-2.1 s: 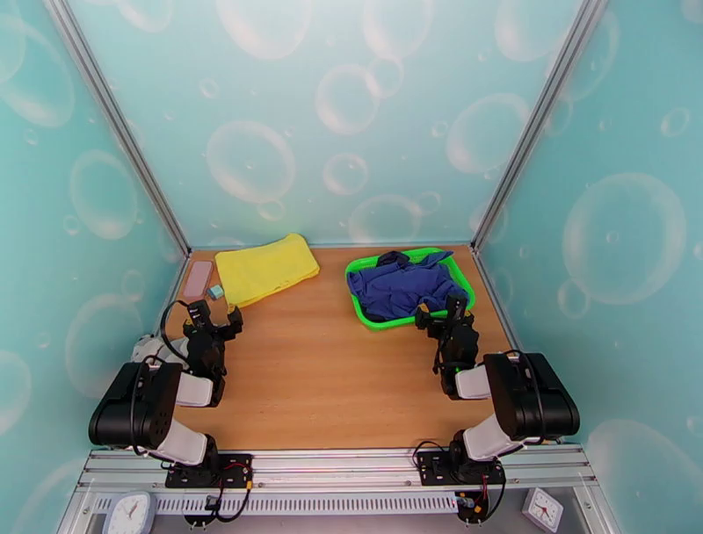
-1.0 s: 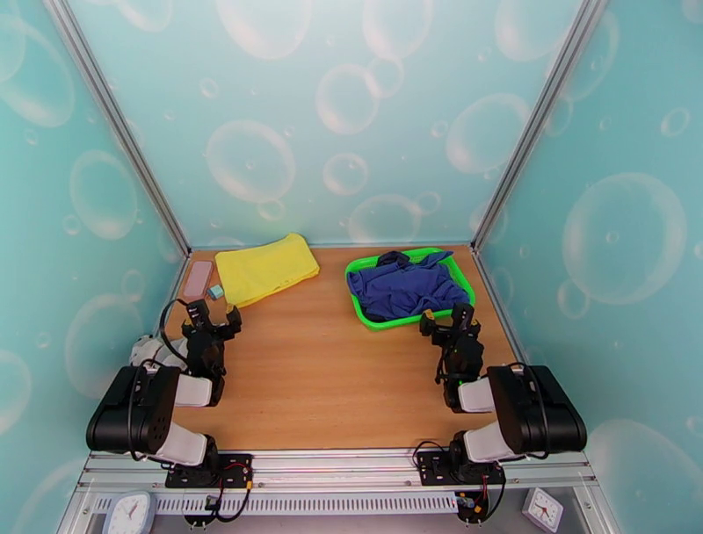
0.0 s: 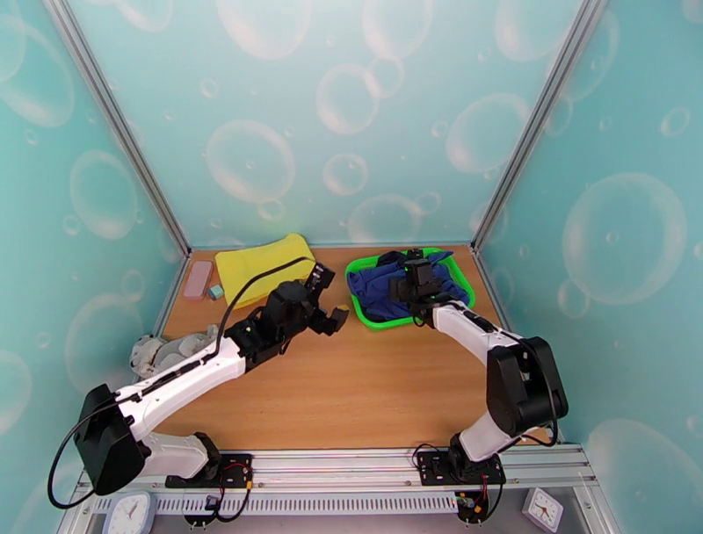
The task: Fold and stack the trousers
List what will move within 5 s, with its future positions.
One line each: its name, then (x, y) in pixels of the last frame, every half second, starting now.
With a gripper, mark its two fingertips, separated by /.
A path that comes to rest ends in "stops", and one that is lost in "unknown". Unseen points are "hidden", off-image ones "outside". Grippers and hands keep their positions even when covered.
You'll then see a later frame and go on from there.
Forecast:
blue trousers: (404, 288) (404, 288) (379, 291) (347, 296) (315, 300) (325, 307) (345, 315) (346, 323) (334, 328) (322, 318) (311, 309)
left gripper: (311, 285)/(345, 308) (291, 283)/(334, 305) (274, 280)/(321, 307) (259, 277)/(307, 310) (244, 274)/(294, 313) (260, 287)/(303, 324) (284, 304)/(317, 337) (293, 308)/(325, 341) (292, 301)/(325, 333) (285, 289)/(307, 308) (278, 276)/(288, 284)
right gripper: (394, 288)/(424, 288) (401, 292)/(410, 292) (385, 284)/(391, 284) (364, 273)/(369, 272) (343, 262)/(348, 261) (360, 265)/(366, 264) (388, 272)/(393, 271) (370, 294)/(384, 287) (336, 317)/(362, 305) (354, 311)/(382, 301) (372, 304)/(403, 298)

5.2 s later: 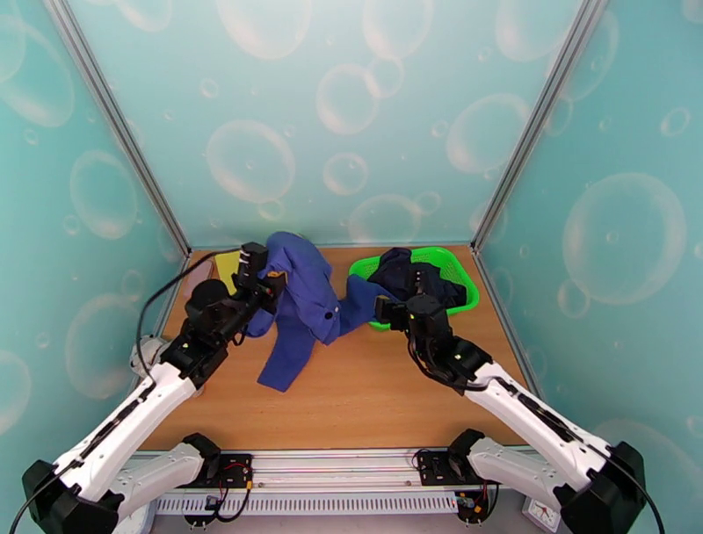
blue trousers: (306, 305) (236, 214) (259, 286) (273, 302) (284, 315) (290, 318) (296, 318) (310, 311) (326, 355) (330, 366) (330, 366)
green plastic basket: (414, 288) (414, 288) (414, 288) (429, 282) (440, 275) (437, 270) stops
dark navy trousers: (413, 285) (413, 285) (413, 285) (427, 280) (438, 275) (434, 269) (431, 264) stops
left gripper: (276, 271)/(281, 274) (163, 149)/(171, 152) (249, 216)/(257, 219) (259, 249)/(266, 252) (269, 277)/(275, 279) (282, 283)/(287, 285) (298, 291)/(304, 294) (333, 320)/(339, 323) (324, 368)/(348, 381) (277, 359)/(305, 365) (279, 374)/(295, 380)
right gripper: (379, 301)/(411, 297) (372, 318)/(397, 312) (361, 319)/(381, 313) (372, 305)/(384, 302) (379, 292)/(384, 290) (377, 284)/(383, 283) (381, 281)/(392, 281) (399, 281)/(431, 283) (385, 318)/(419, 318) (375, 339)/(401, 334) (380, 340)/(403, 336)

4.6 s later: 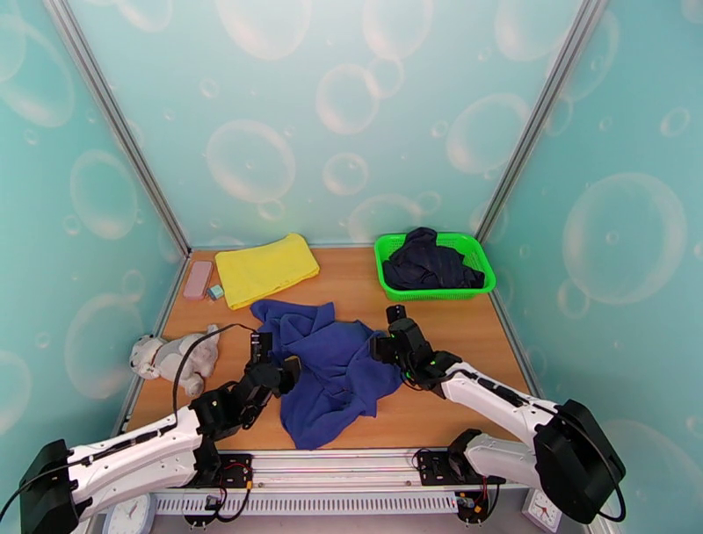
blue trousers: (330, 366) (330, 366) (330, 366) (330, 366) (330, 365) (334, 351) (337, 333) (352, 339) (357, 344) (362, 350) (364, 352)
left gripper: (267, 354)/(294, 358) (277, 370)/(294, 376) (270, 356)/(290, 361) (276, 357)/(291, 361) (277, 352)/(283, 354) (253, 339)/(258, 341) (223, 324)/(228, 326) (217, 327)/(240, 332) (238, 319)/(257, 324) (259, 312)/(274, 316) (264, 305)/(272, 308)
right gripper: (373, 342)/(398, 336) (379, 339)/(403, 336) (375, 339)/(399, 335) (379, 340)/(393, 336) (388, 332)/(395, 331) (417, 314)/(423, 314) (451, 294)/(457, 293) (471, 302)/(477, 302) (470, 312)/(476, 312) (469, 321)/(475, 321) (468, 325)/(474, 325)

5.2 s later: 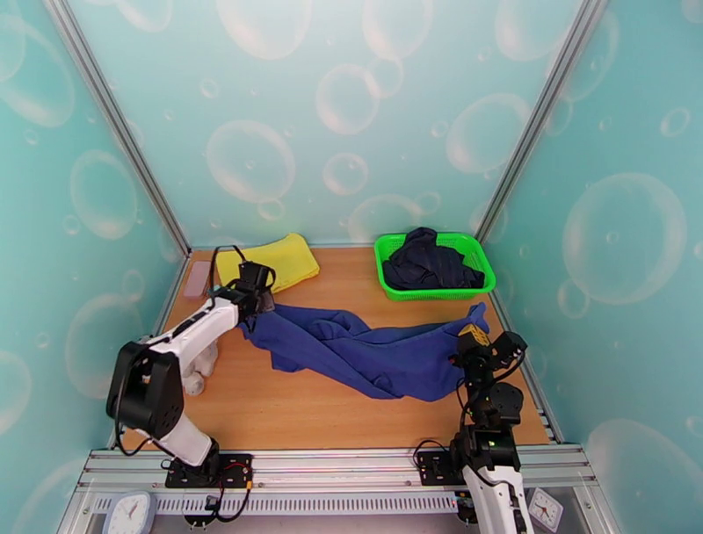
blue trousers: (364, 352) (335, 336) (346, 353) (345, 353) (344, 353) (344, 353) (344, 353) (345, 312) (369, 332) (359, 342) (360, 343)
left gripper: (261, 302)/(266, 304) (215, 298)/(221, 301) (225, 312)/(236, 319) (248, 310)/(267, 316) (279, 329)/(297, 335) (286, 328)/(299, 332) (291, 326)/(295, 329) (257, 263)/(261, 265) (258, 327)/(263, 330) (267, 368)/(271, 370) (260, 352)/(287, 349)
right gripper: (468, 324)/(473, 324) (480, 325)/(486, 325) (487, 329)/(492, 329) (484, 330)/(489, 330) (482, 330)/(488, 330) (482, 330)/(488, 330) (482, 330)/(488, 330) (466, 278)/(471, 278) (501, 325)/(506, 325) (489, 330)/(494, 330) (500, 330)/(505, 330)

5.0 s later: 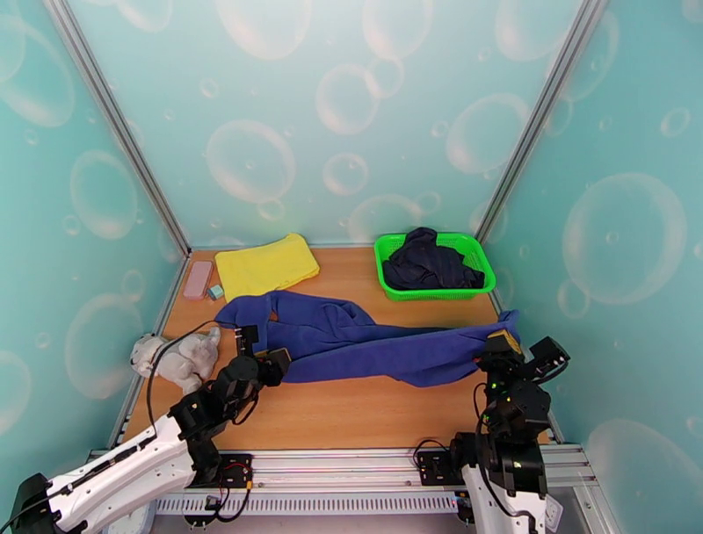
blue trousers: (360, 343) (358, 349) (358, 349) (343, 350) (327, 351) (333, 356) (333, 356) (335, 356) (351, 366) (352, 379) (351, 381)
left gripper: (260, 352)/(287, 349) (328, 305)/(351, 309) (337, 319)/(343, 321) (300, 312)/(305, 314) (263, 304)/(267, 307) (299, 322)/(323, 327) (337, 359)/(357, 377) (356, 392)/(366, 398) (360, 420)/(367, 425) (359, 425)/(370, 461) (325, 383)/(346, 404)
right gripper: (500, 330)/(505, 330) (497, 340)/(502, 340) (494, 337)/(500, 337) (471, 333)/(481, 331) (447, 330)/(462, 325) (458, 308)/(482, 307) (382, 341)/(408, 337) (382, 338)/(391, 337) (414, 337)/(421, 335) (418, 329)/(434, 325) (374, 366)/(391, 359)

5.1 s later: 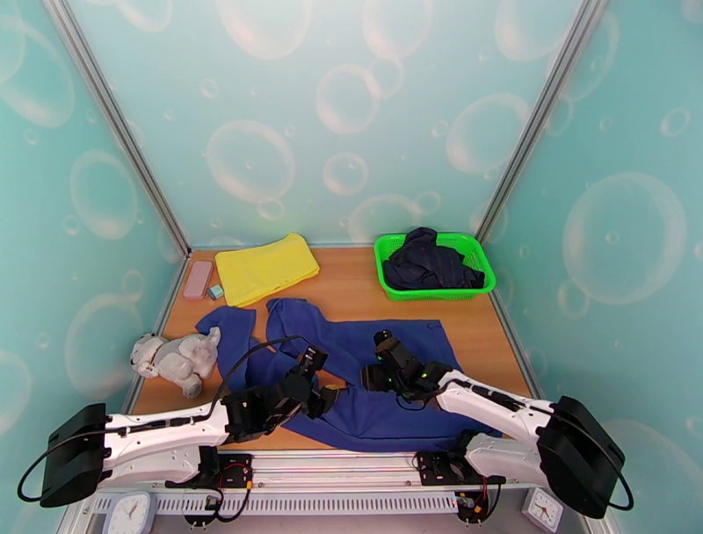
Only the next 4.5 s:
blue trousers: (351, 381) (354, 373) (357, 354) (355, 342) (351, 343) (351, 346) (351, 350) (351, 352) (353, 352) (377, 353)
left gripper: (316, 372)/(339, 388) (305, 377)/(312, 381) (309, 351)/(315, 354) (325, 341)/(333, 347) (346, 357)/(361, 371) (351, 386)/(362, 404) (356, 415)/(363, 436) (339, 383)/(353, 395) (320, 377)/(327, 381) (360, 396)/(365, 399)
right gripper: (364, 376)/(380, 368) (373, 372)/(379, 370) (393, 341)/(399, 339) (396, 331)/(405, 328) (392, 353)/(410, 348) (397, 350)/(410, 346) (402, 347)/(410, 345) (391, 346)/(406, 343) (395, 357)/(403, 353) (420, 350)/(430, 345)

